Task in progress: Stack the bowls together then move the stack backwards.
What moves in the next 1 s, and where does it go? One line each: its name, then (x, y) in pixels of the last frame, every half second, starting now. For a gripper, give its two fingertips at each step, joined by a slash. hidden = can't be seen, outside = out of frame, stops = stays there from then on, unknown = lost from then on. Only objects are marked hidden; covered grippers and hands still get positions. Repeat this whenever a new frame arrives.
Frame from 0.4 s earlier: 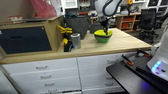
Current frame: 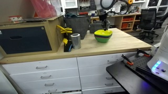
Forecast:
gripper: (105, 29)/(105, 31) (106, 22)/(103, 25) (107, 18)/(102, 20)

